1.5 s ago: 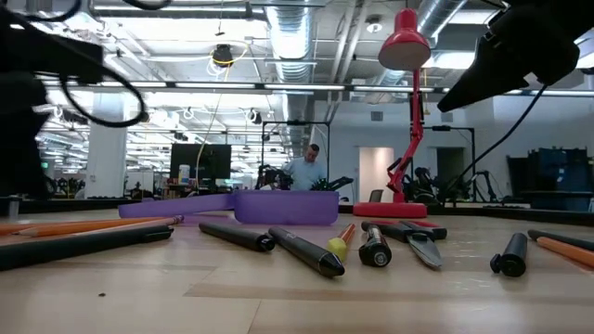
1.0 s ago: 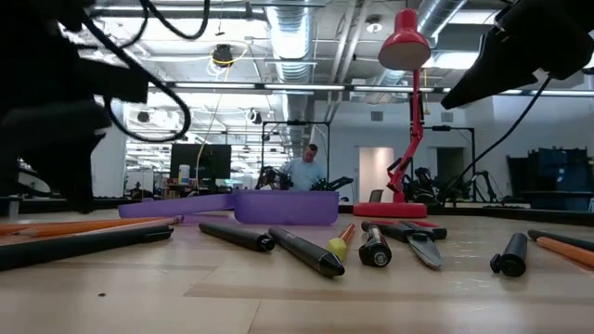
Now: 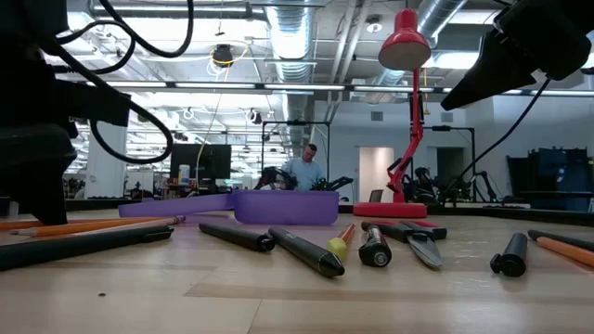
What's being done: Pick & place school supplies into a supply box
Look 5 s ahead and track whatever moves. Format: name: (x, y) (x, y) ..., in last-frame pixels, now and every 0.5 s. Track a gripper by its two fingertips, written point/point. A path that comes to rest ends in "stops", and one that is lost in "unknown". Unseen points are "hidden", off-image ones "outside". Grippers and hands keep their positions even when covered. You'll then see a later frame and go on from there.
orange pencil: (58, 224) (47, 225) (36, 227) (28, 228) (44, 192) (68, 164) (148, 134) (238, 136) (266, 160) (278, 170) hidden
orange pencil with pink eraser: (97, 225) (113, 226) (129, 226) (142, 226) stops
pencil with striped ferrule: (107, 230) (116, 231) (126, 231) (134, 232) stops
robot's left gripper: (36, 240)/(36, 245) (24, 249)/(24, 249) outside outside outside (21, 165)/(21, 165) (145, 137)/(145, 137) (229, 143)/(229, 143) (269, 161)/(269, 161) (284, 172)/(284, 172) (282, 173)/(285, 175)

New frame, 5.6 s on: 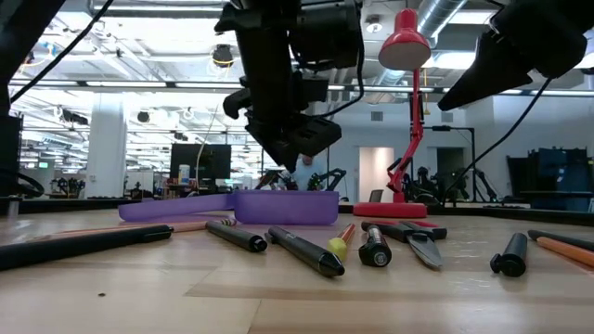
black pen: hidden hidden hidden hidden hidden hidden hidden hidden hidden (563, 226) (494, 177)
robot's left gripper: (282, 164)/(290, 169) (268, 102)/(272, 113) (181, 64)/(181, 78) (154, 68)/(152, 81) (135, 78)/(133, 92) (134, 78)/(132, 92) (133, 78)/(131, 92) (132, 80)/(131, 93) stops
robot's right gripper: (440, 109)/(441, 107) (501, 144)/(496, 145) outside outside outside outside outside outside outside (578, 210)/(578, 210) (466, 180)/(466, 180)

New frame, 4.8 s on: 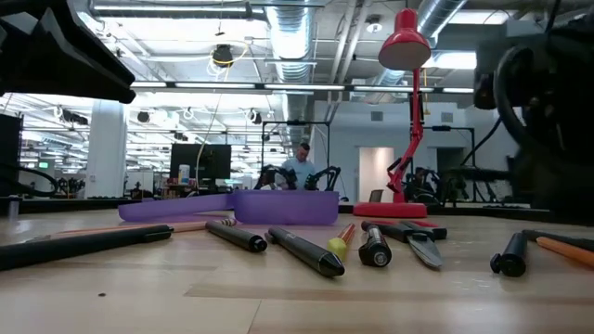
black pen: (520, 178) (455, 174) (432, 101) (354, 90) (297, 127) (288, 168) hidden hidden hidden hidden hidden
black pen: (566, 243) (556, 245) stops
black pen with clip: (512, 255) (500, 254) stops
orange pencil: (571, 252) (551, 258) stops
robot's left gripper: (132, 82)/(131, 95) (126, 88)/(125, 101) (126, 88)/(125, 101) (119, 94)/(118, 107) (118, 94)/(117, 107) (117, 93)/(116, 106) (117, 94)/(116, 106) (111, 116)/(109, 128) (122, 107)/(115, 118) (108, 119)/(99, 131) (105, 179)/(85, 190)
robot's right gripper: (513, 181)/(513, 181) (437, 171)/(437, 171) (411, 101)/(411, 101) (339, 89)/(339, 89) (286, 124)/(286, 124) (275, 163)/(276, 163) (268, 164)/(279, 164) (299, 101)/(307, 96) (427, 94)/(418, 86) (562, 192)/(528, 177) (570, 193)/(537, 179)

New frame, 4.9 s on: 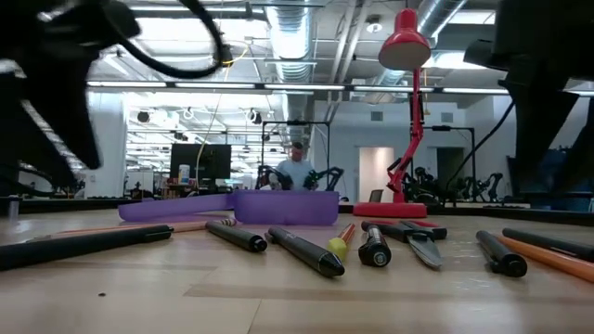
orange pencil with pink eraser: (142, 226) (142, 226) (142, 226) (128, 228) (107, 228) (91, 227) (84, 226) (84, 226) (73, 224) stops
robot's left gripper: (94, 170)/(74, 182) (161, 194)/(154, 202) (167, 206)/(160, 213) (150, 227)/(143, 235) (101, 223)/(93, 231) (13, 217)/outside (108, 161)/(105, 165) (83, 216)/(81, 222) (87, 200)/(84, 203) (88, 140)/(87, 138) (72, 197)/(72, 195)
robot's right gripper: (555, 194)/(524, 179) (590, 181)/(558, 165) outside/(572, 148) (592, 162)/(566, 146) (592, 161)/(566, 146) (577, 155)/(553, 139) (562, 155)/(541, 139) (566, 154)/(545, 139) (567, 155)/(545, 139) (562, 156)/(541, 141) (549, 158)/(530, 143)

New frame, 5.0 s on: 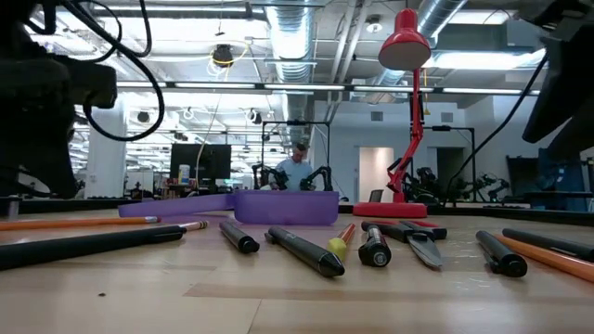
orange pencil with pink eraser: (70, 223) (70, 223) (68, 223) (63, 224) (55, 227) (53, 226) (55, 215) (75, 180) (161, 151) (265, 124) (280, 155)
robot's left gripper: (73, 197)/(73, 195) (88, 221)/(89, 221) (70, 232)/(68, 233) (20, 239)/(13, 241) outside outside (11, 229)/(11, 229) (55, 186)/(55, 186) (148, 108)/(148, 108) (266, 129)/(266, 129) (290, 152)/(290, 152)
robot's right gripper: (547, 158)/(528, 143) (542, 159)/(524, 144) (542, 158)/(524, 143) (540, 158)/(522, 143) (540, 158)/(522, 143) (539, 158)/(522, 143) (537, 158)/(520, 144) (536, 158)/(519, 144) (529, 155)/(513, 140) (528, 154)/(512, 140) (521, 150)/(507, 136)

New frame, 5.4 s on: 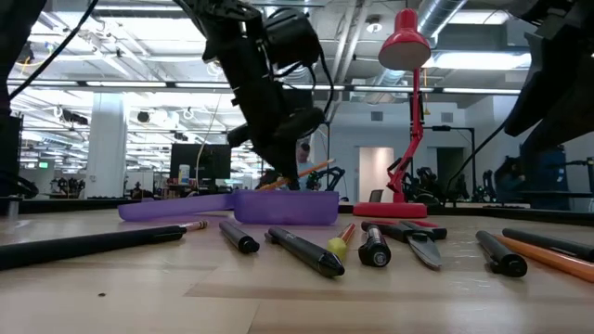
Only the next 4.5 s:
black pen: (554, 245) (554, 245) (554, 245) (554, 245) (554, 245) (554, 245) (559, 244) (554, 244) (551, 222) (549, 198)
robot's left gripper: (295, 179)/(295, 179) (282, 186)/(287, 187) (281, 159)/(285, 160) (208, 82)/(208, 85) (128, 87)/(124, 89) (106, 77)/(100, 79) (102, 72)/(96, 73) (105, 68)/(99, 69) (104, 69)/(99, 69) (95, 79)/(88, 79)
robot's right gripper: (524, 151)/(509, 137) (521, 152)/(506, 137) (521, 152)/(506, 137) (545, 181)/(523, 167) (502, 202)/(501, 195) (521, 219)/(536, 215) (535, 240)/(553, 236) (590, 275)/outside outside outside

